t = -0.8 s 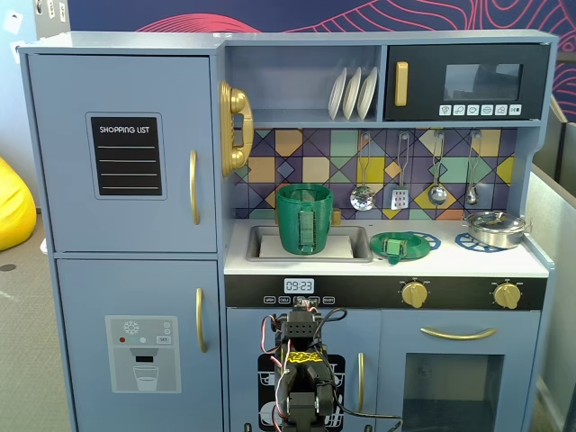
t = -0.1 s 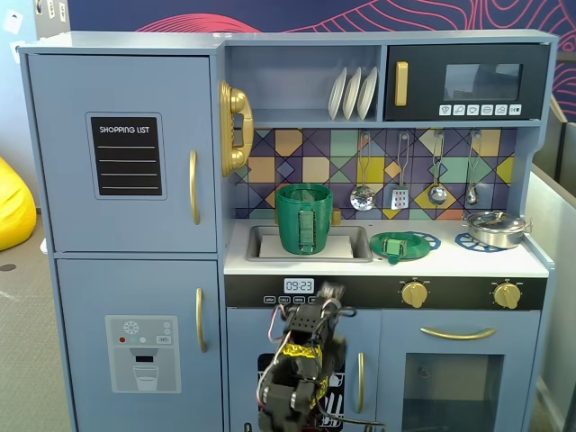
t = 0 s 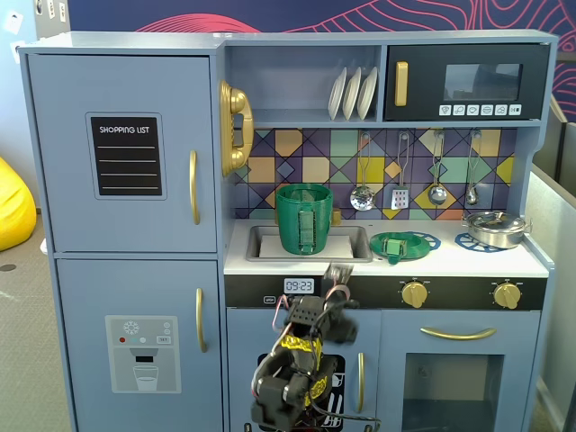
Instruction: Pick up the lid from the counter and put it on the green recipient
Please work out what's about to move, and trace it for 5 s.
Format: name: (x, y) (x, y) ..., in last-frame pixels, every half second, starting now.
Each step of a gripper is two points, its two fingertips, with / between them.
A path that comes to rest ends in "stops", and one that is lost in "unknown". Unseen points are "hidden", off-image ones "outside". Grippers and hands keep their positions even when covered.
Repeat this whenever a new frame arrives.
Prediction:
green plastic lid: (400, 246) (400, 246) (400, 246) (400, 246) (391, 229) (370, 186) (312, 179) (306, 184) (303, 188) stops
black robot gripper: (346, 318)/(345, 332) (382, 259)/(381, 276) (387, 253)/(386, 268) (393, 247)/(392, 260) (388, 226)/(387, 237) (366, 183)/(366, 194) (313, 175)/(313, 187) (309, 179)/(309, 191) (307, 184)/(307, 195) (307, 185)/(307, 199) (305, 190)/(305, 208)

